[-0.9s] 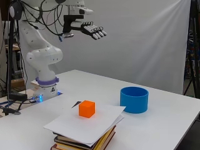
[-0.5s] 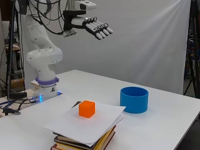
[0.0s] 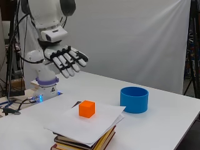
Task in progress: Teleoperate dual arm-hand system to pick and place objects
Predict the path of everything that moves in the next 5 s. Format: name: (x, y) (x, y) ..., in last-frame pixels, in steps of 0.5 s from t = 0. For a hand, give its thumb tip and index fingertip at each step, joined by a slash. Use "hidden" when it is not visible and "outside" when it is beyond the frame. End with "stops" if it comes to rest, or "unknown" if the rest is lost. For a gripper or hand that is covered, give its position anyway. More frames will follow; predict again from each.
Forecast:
orange cube: (87, 109) (87, 109) (87, 109) (87, 109) (90, 103) (106, 83) (122, 62) (134, 56) (138, 71) (136, 83) hidden
five-fingered robot hand: (87, 60)/(85, 65) (101, 84)/(103, 95) (99, 82)/(99, 92) (93, 88)/(93, 96) (92, 100)/(97, 104) (105, 80)/(112, 83) (119, 61)/(127, 63) (129, 55)/(138, 56) (133, 70)/(143, 73) (133, 84)/(143, 86) (146, 68)/(154, 69)

